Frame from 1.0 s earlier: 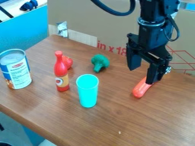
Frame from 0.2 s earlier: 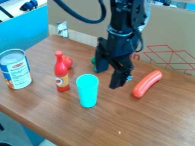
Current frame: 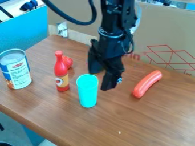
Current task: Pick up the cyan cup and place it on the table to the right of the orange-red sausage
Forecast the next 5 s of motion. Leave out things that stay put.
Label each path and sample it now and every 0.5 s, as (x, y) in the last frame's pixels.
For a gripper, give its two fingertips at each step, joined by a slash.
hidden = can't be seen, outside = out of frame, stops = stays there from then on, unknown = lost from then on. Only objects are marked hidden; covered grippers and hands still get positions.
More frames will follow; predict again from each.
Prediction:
cyan plastic cup: (87, 90) (87, 90) (87, 90) (87, 90) (87, 92) (105, 82) (160, 96) (173, 95) (172, 86) (172, 90) (172, 91)
black robot gripper: (94, 72)/(105, 89) (93, 79)/(104, 95) (89, 81)/(100, 95) (87, 88)/(97, 101) (88, 93)/(93, 100) (108, 86)/(109, 89) (159, 103)/(162, 106) (172, 102)/(174, 105) (171, 92)/(173, 95) (169, 91)/(175, 103) (167, 76)/(178, 92)

